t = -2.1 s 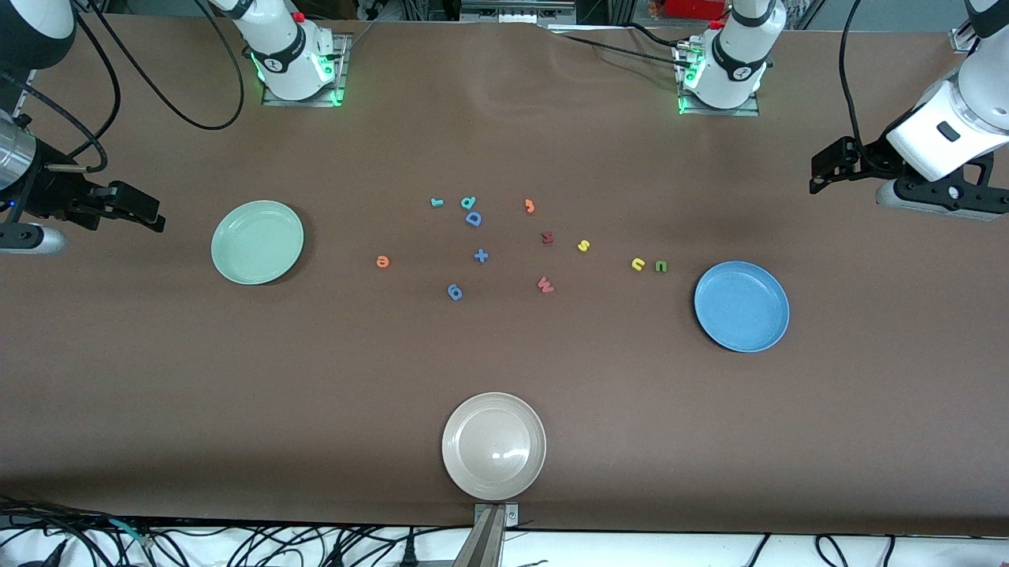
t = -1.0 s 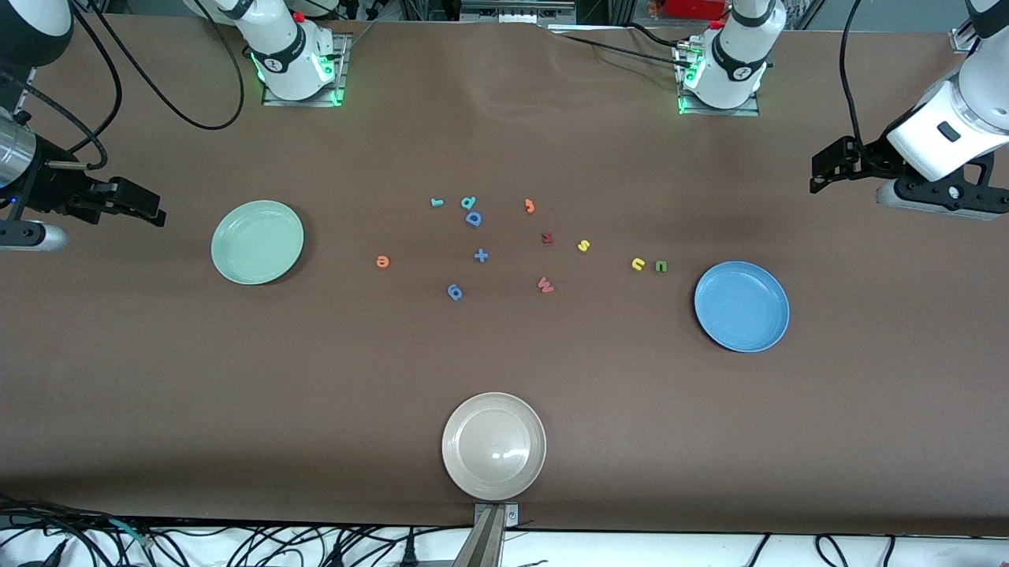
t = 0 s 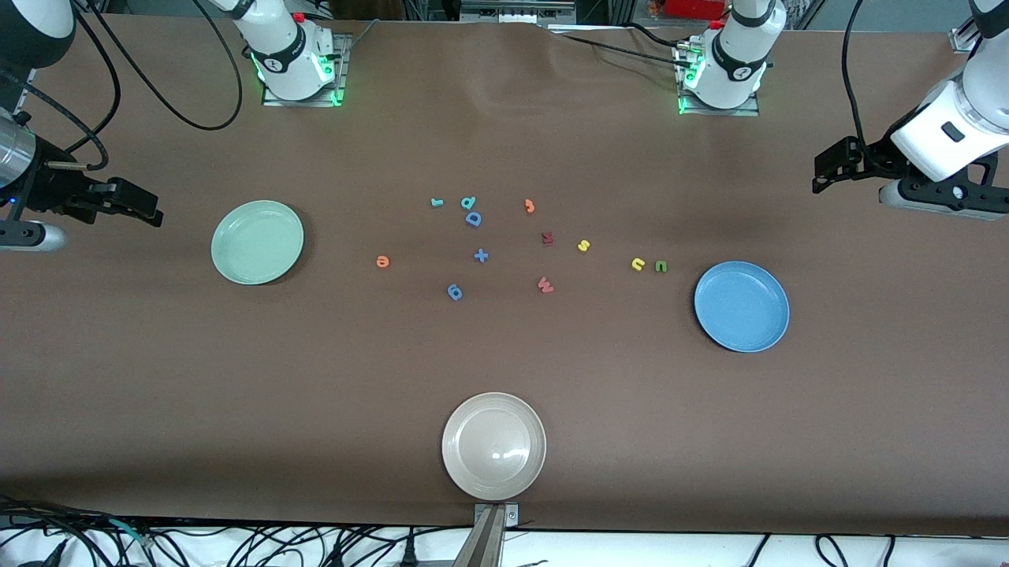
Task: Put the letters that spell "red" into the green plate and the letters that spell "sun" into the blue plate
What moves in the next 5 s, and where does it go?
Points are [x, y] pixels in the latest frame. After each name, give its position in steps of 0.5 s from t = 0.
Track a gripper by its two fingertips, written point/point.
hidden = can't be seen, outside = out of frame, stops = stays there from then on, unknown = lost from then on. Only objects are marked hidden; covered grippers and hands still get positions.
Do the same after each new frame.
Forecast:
robot's right gripper: [98, 219]/[159, 221] [100, 219]/[161, 221] [101, 219]/[161, 221] [101, 219]/[161, 221] [101, 218]/[161, 221] [104, 219]/[165, 220] [107, 219]/[168, 220] [107, 219]/[168, 220] [124, 215]/[184, 222] [188, 214]/[247, 222] [264, 233]/[318, 235]

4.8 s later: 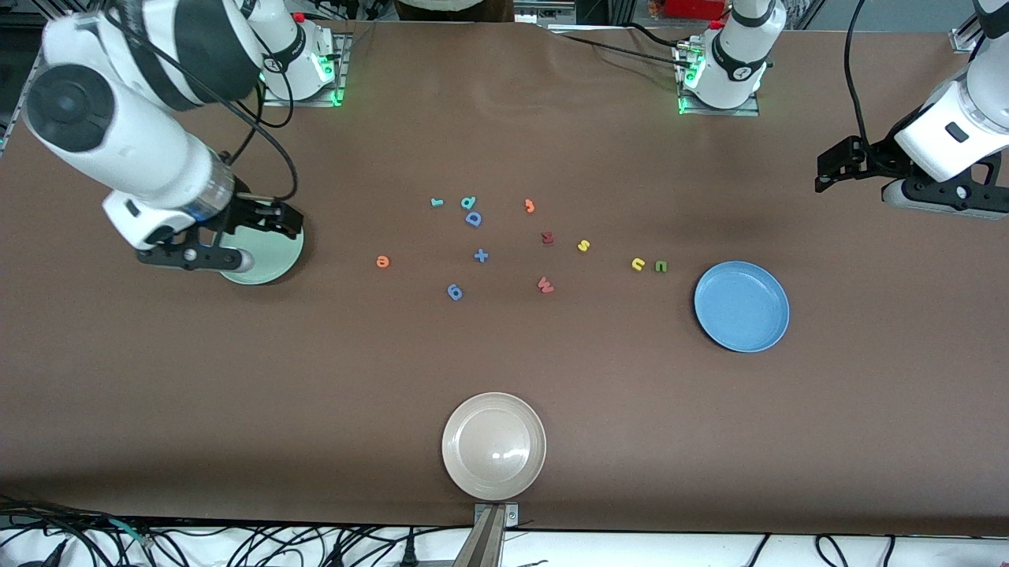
orange letter e: [383, 261] [383, 261] [383, 261] [383, 261] [383, 261] [383, 261] [383, 261] [383, 261] [360, 256] [309, 244] [252, 236]
robot's right gripper: [233, 228]/[290, 233] [288, 230]/[338, 231] [319, 238]/[363, 238] [350, 250]/[390, 251] [354, 253]/[393, 255] [363, 254]/[398, 258] [369, 257]/[397, 262] [375, 259]/[393, 262] [378, 260]/[390, 262] [332, 247]/[345, 249] [237, 229]/[250, 231]

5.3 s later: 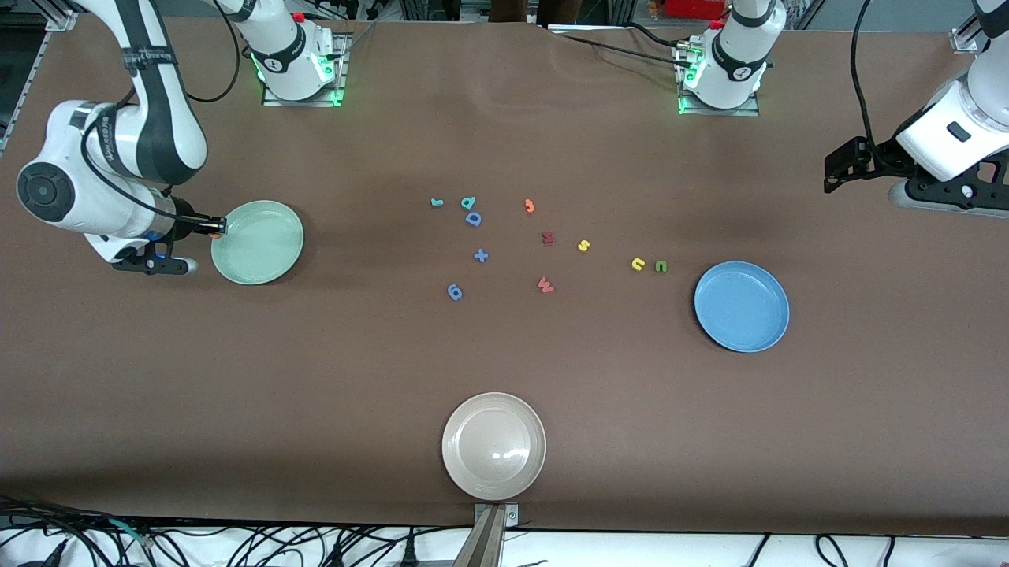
orange letter e: [214, 235] [233, 241] stops
robot's right gripper: [211, 229]/[224, 230] [227, 240]/[239, 241] [229, 237]/[241, 238] [216, 235]/[250, 238] [223, 220]/[267, 224] [303, 191]/[346, 206] [382, 172]/[419, 196] [407, 191]/[439, 214] [415, 189]/[444, 211] [419, 190]/[447, 211] [425, 194]/[445, 210]

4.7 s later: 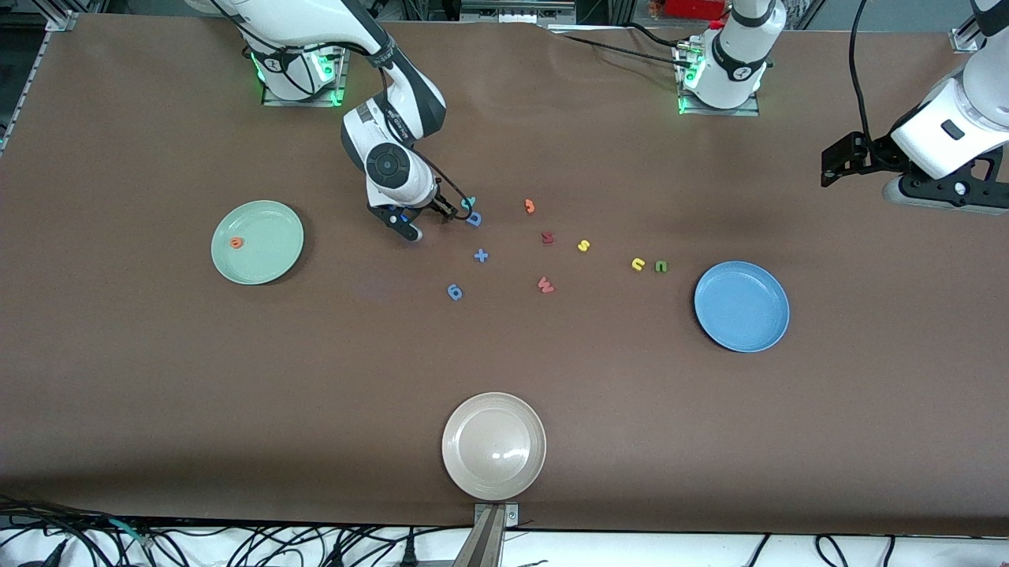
robot's left gripper: [824, 180]/[887, 188] [820, 181]/[882, 189] [765, 197]/[819, 209] [699, 240]/[746, 252] [654, 261]/[695, 269] [645, 260]/[684, 268] [644, 261]/[679, 268] [643, 260]/[672, 266] [646, 261]/[669, 266] stops

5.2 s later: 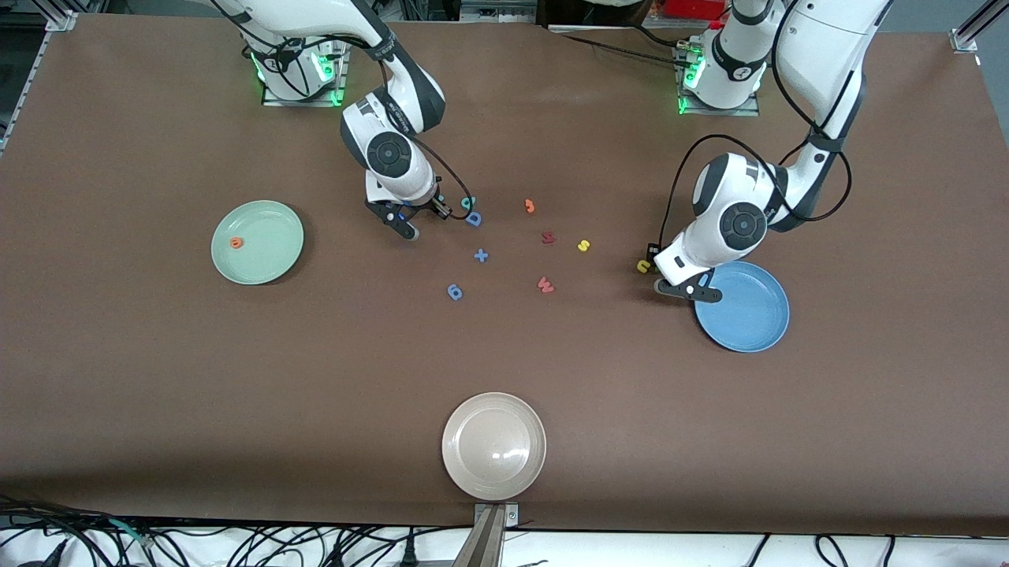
robot's left gripper: [653, 261]/[675, 266] [653, 262]/[674, 266] [659, 264]/[670, 266] [679, 263]/[690, 265] [735, 283]/[747, 287] [738, 293]/[760, 301] [686, 288]/[728, 293] [632, 282]/[669, 265] [617, 278]/[647, 253] [621, 273]/[648, 251] [626, 270]/[642, 257]
robot's right gripper: [433, 206]/[434, 207] [429, 198]/[429, 199] [425, 197]/[429, 201] [417, 187]/[442, 211] [419, 183]/[446, 209] [423, 190]/[449, 214] [435, 200]/[440, 206] [437, 203]/[437, 203] [388, 190]/[388, 190] [285, 196]/[285, 196] [224, 218]/[225, 218]

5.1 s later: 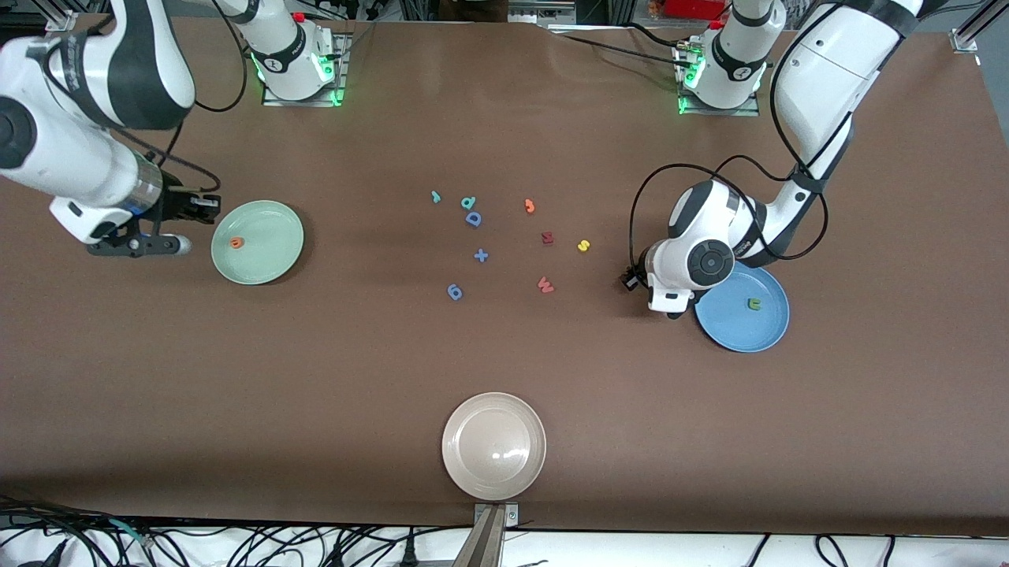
robot's left gripper: [628, 270]/[642, 258] [629, 270]/[642, 258] [634, 270]/[643, 262] [649, 272]/[658, 264] [689, 281]/[699, 275] [707, 285]/[718, 279] [714, 287]/[733, 279] [699, 291]/[738, 275] [648, 283]/[686, 266] [593, 273]/[625, 250] [571, 261]/[599, 238]
robot's right gripper: [207, 219]/[210, 219] [177, 215]/[215, 213] [204, 204]/[257, 206] [310, 162]/[358, 178] [392, 159]/[433, 178] [442, 174]/[475, 193] [453, 182]/[483, 200] [450, 182]/[480, 200] [450, 188]/[478, 205] [460, 196]/[471, 203] [458, 199]/[467, 205]

